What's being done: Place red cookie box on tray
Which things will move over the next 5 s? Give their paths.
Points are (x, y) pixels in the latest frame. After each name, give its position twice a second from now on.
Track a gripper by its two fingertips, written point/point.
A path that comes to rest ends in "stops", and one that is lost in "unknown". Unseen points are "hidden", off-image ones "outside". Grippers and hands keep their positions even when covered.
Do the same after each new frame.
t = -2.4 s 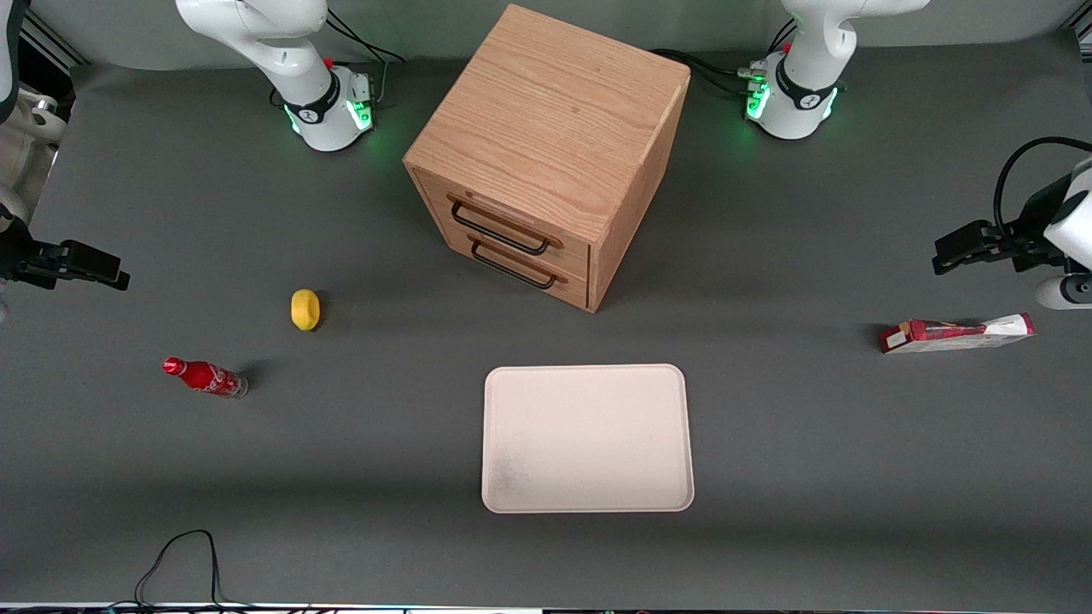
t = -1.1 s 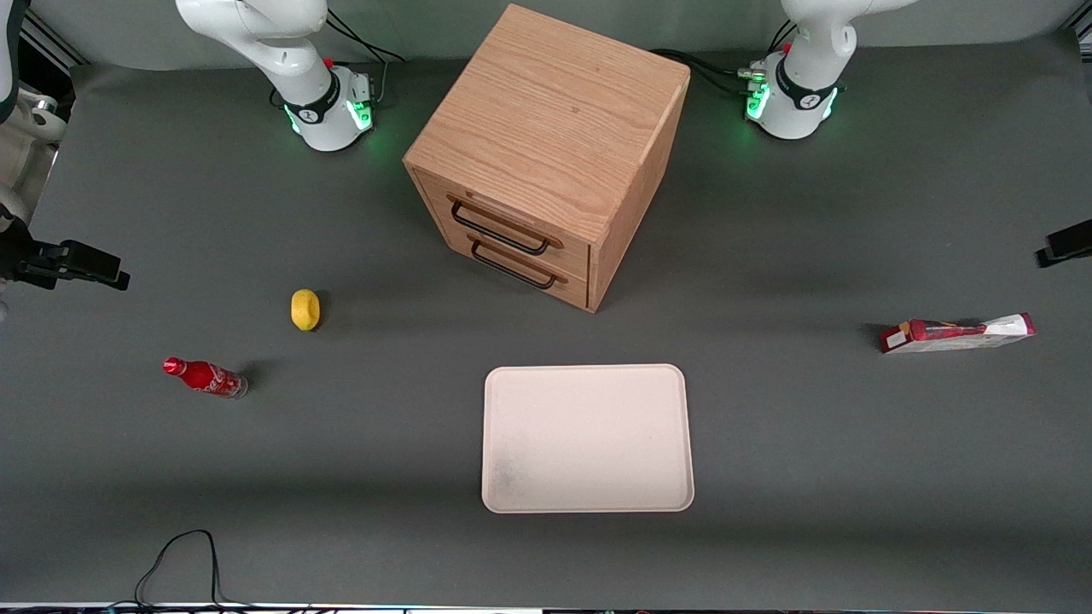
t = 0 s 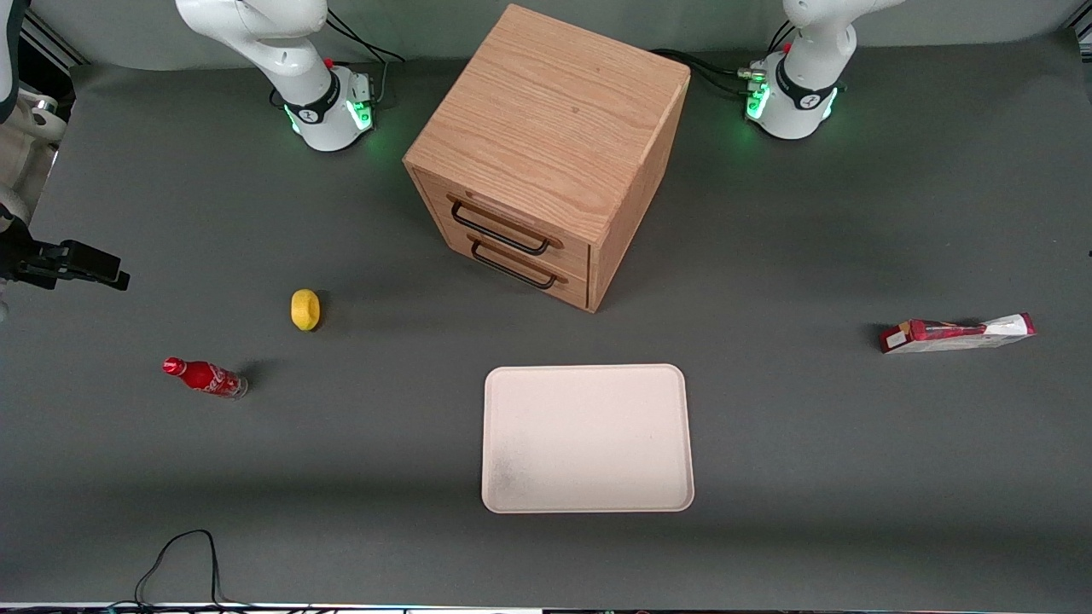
red cookie box: (959, 334) (959, 334) (959, 334) (959, 334) (959, 334) (959, 334) (965, 336) (975, 330) (986, 324) (996, 318) (848, 334)
gripper: outside (1088, 297)/(1071, 239) (1024, 340)/(1007, 289) (995, 352)/(978, 306) (977, 350)/(961, 306) (964, 345)/(954, 315) (965, 334)/(964, 333) (1055, 313)/(1054, 312) outside (1011, 312)/(1011, 311) (845, 329)/(846, 328)

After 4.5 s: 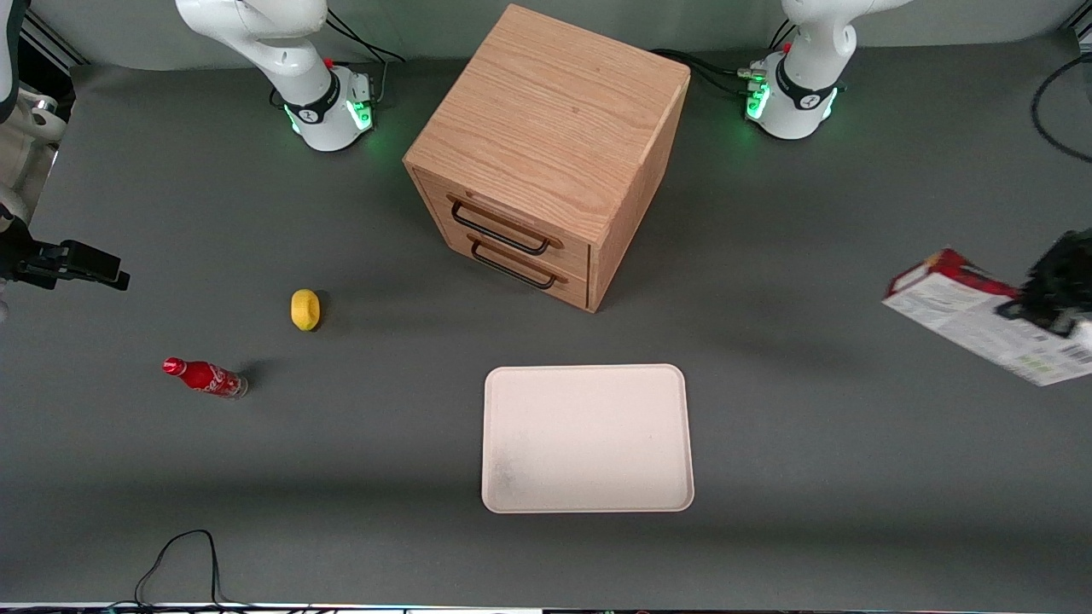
red cookie box: (996, 317) (840, 335) (743, 346) (694, 361) (681, 386) (677, 413) (671, 433) stops
gripper: (1002, 313)/(1002, 312) (837, 330)/(838, 329) (732, 338)/(734, 338) (691, 349)/(693, 349) (669, 396)/(670, 396) (678, 426)/(679, 426) (668, 429)/(669, 429) (656, 432)/(683, 430) (666, 412)/(724, 406) (687, 340)/(757, 333) (796, 315)/(869, 300)

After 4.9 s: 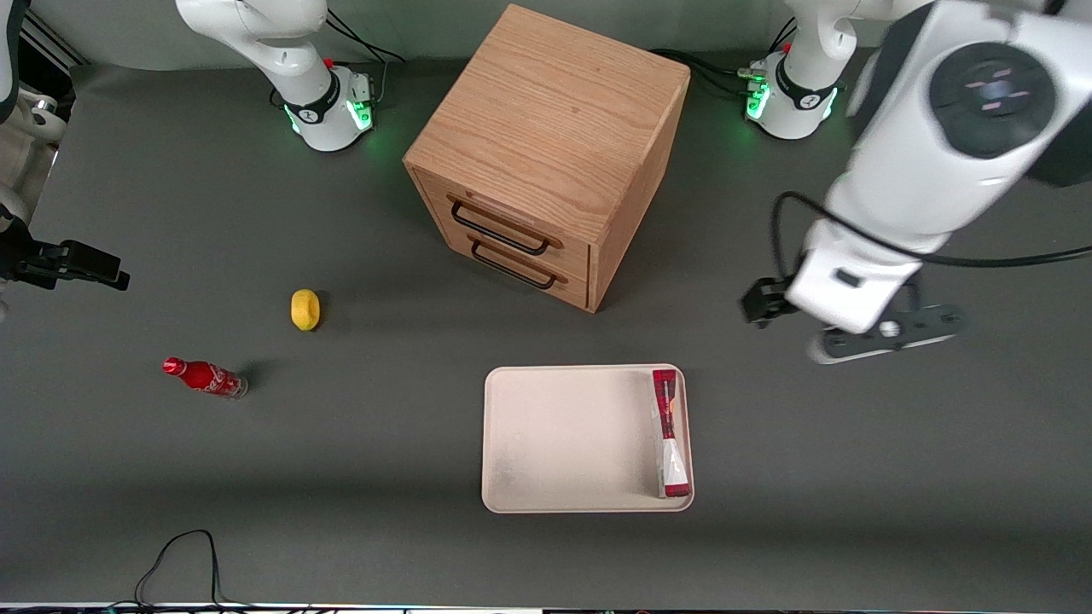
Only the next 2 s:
gripper: (763, 321)/(834, 305) (880, 297)/(955, 289) (939, 290)/(1014, 284) (949, 286)/(1024, 280) (940, 281)/(1015, 276)

